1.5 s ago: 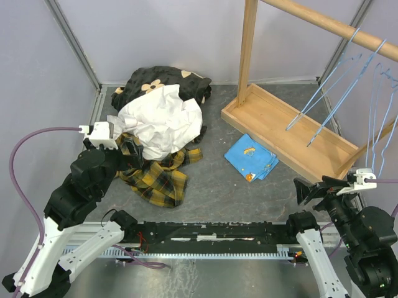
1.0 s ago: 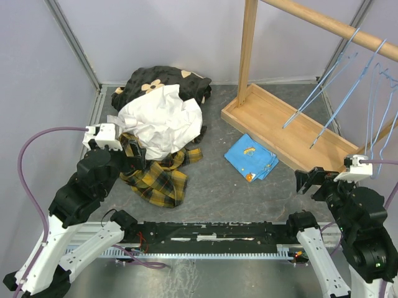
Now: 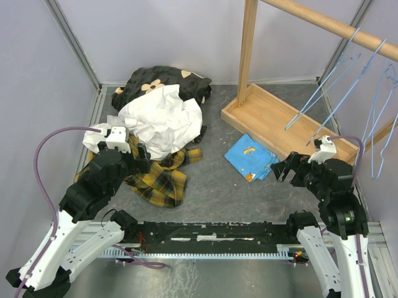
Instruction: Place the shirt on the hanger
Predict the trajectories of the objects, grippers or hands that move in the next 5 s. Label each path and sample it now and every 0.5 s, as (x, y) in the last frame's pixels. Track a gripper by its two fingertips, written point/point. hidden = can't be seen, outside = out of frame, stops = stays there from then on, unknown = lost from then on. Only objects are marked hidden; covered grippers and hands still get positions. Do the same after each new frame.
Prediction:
yellow plaid shirt: (144, 171) (144, 171) (144, 171) (144, 171) (144, 171) (142, 168) (137, 154) (169, 154) (191, 172) (181, 172) (181, 172)
white shirt: (154, 122) (154, 122) (154, 122) (154, 122) (154, 122) (154, 122) (154, 120) (151, 121) (150, 132) (156, 135) (156, 135)
robot's left gripper: (125, 152)/(149, 154) (128, 152)/(152, 153) (136, 154)/(158, 153) (121, 166)/(140, 155) (128, 163)/(145, 153) (121, 151)/(121, 151) (103, 117)/(103, 117) (198, 106)/(198, 106) (190, 116)/(209, 122) (155, 132)/(178, 133) (135, 141)/(157, 137)
robot's right gripper: (271, 165)/(291, 167) (262, 167)/(280, 172) (251, 169)/(269, 174) (250, 171)/(268, 175) (249, 175)/(267, 179) (250, 175)/(268, 179) (250, 174)/(269, 178) (251, 173)/(269, 177) (253, 177)/(272, 180) (254, 173)/(274, 177) (218, 184)/(238, 174)

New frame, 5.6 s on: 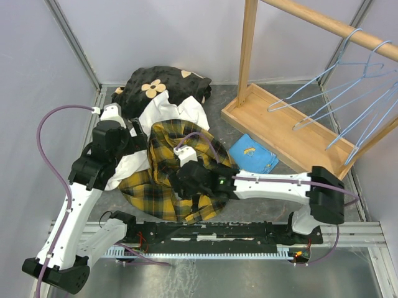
yellow plaid shirt: (181, 172) (181, 172) (201, 172) (207, 173) (206, 174) (206, 174) (206, 173) (206, 172) (206, 172) (206, 172) (207, 164)
white shirt: (156, 135) (156, 135) (157, 150) (157, 154) stops
robot's left gripper: (122, 142)/(145, 136) (121, 142)/(144, 138) (130, 142)/(152, 139) (136, 145)/(158, 143) (137, 146)/(159, 145) (143, 143)/(163, 144) (151, 131)/(170, 136) (170, 127)/(183, 144) (184, 130)/(198, 145) (184, 127)/(198, 139) (191, 131)/(193, 133)
robot's right gripper: (174, 191)/(193, 179) (182, 188)/(185, 186) (235, 157)/(238, 157) (236, 164)/(256, 156) (203, 180)/(218, 162) (227, 158)/(229, 157) (225, 152)/(225, 152) (226, 156)/(227, 156) (228, 158)/(228, 158) (227, 161)/(227, 161) (225, 160)/(225, 160)

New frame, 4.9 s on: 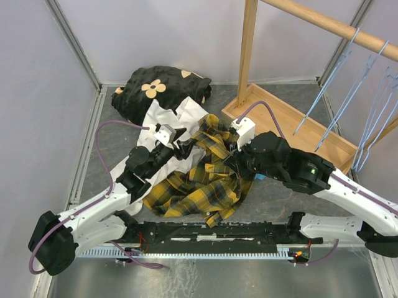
yellow plaid shirt: (206, 172) (211, 138) (226, 109) (225, 134) (221, 171) (222, 175) stops
white shirt: (157, 155) (157, 157) (160, 162) stops
robot's left gripper: (186, 128)/(197, 136) (184, 99)/(184, 99) (174, 16)/(174, 16) (158, 91)/(158, 91) (164, 155)/(164, 155) stops
robot's right gripper: (224, 162)/(225, 162) (237, 121)/(238, 121) (255, 41)/(255, 40) (222, 91)/(222, 91) (211, 154)/(227, 145) (225, 125)/(250, 121) (247, 118)/(265, 114) (229, 122)/(249, 119) (221, 139)/(246, 135) (217, 180)/(237, 167) (197, 190)/(215, 172)

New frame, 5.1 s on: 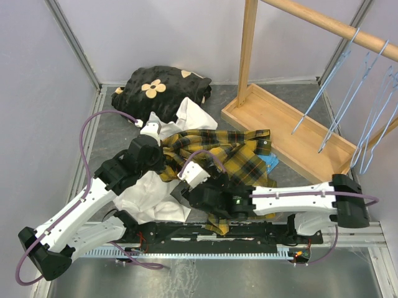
yellow plaid shirt: (222, 175) (222, 175) (222, 175) (222, 175) (222, 175) (222, 175) (222, 175) (222, 170) (225, 143) (218, 133) (212, 161)
robot's left gripper: (163, 157)/(163, 157) (162, 157)/(162, 157) (162, 158)/(162, 158) (161, 158)/(161, 158) (161, 159)/(161, 159) (161, 159)/(161, 159) (162, 158)/(162, 158) (161, 143)/(161, 143) (157, 97)/(157, 97) (145, 59)/(145, 59) (155, 148)/(155, 148)
robot's right gripper: (196, 190)/(213, 173) (208, 172)/(225, 160) (214, 156)/(229, 148) (218, 164)/(229, 159) (219, 160)/(230, 157) (223, 157)/(228, 155) (225, 146)/(225, 146) (223, 128)/(223, 128) (238, 83)/(238, 83) (255, 62)/(255, 62) (216, 144)/(216, 144)

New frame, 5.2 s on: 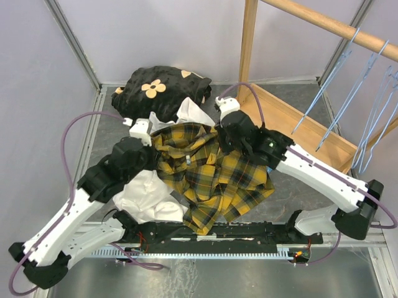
robot's left gripper: (160, 153)/(160, 153) (157, 144)/(163, 144) (161, 145)/(163, 145) (149, 139)/(157, 138) (131, 147)/(153, 145) (122, 153)/(145, 147) (120, 149)/(143, 143) (120, 151)/(143, 147) (121, 151)/(144, 147) (122, 151)/(145, 147) (125, 152)/(146, 148)
robot's right gripper: (219, 140)/(219, 140) (207, 136)/(217, 132) (204, 141)/(211, 137) (202, 128)/(211, 124) (214, 146)/(233, 138) (225, 165)/(246, 158) (211, 139)/(232, 128) (253, 100)/(283, 93) (323, 94)/(353, 100) (295, 91)/(324, 96) (302, 96)/(326, 103)

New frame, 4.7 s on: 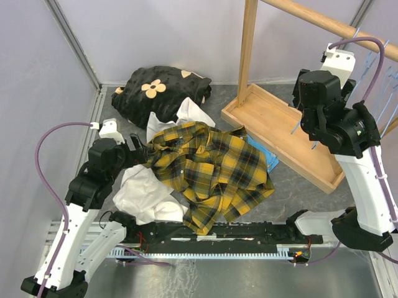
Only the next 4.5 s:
light blue wire hanger: (328, 81) (328, 81) (331, 77) (333, 75) (321, 80) (297, 106) (263, 124) (236, 145) (216, 158) (205, 167)
robot's left gripper: (123, 151)/(146, 148) (127, 151)/(147, 148) (127, 151)/(147, 148) (127, 151)/(147, 148) (125, 151)/(146, 148) (117, 146)/(141, 142) (127, 142)/(150, 143) (159, 139)/(174, 155) (179, 144)/(187, 165) (185, 147)/(191, 163)
robot's right gripper: (301, 92)/(329, 99) (308, 96)/(322, 100) (322, 93)/(322, 93) (334, 87)/(334, 87) (318, 95)/(318, 95) (297, 117)/(297, 117) (265, 134)/(265, 134) (247, 153)/(247, 153) (228, 164)/(228, 164) (217, 179)/(217, 179)

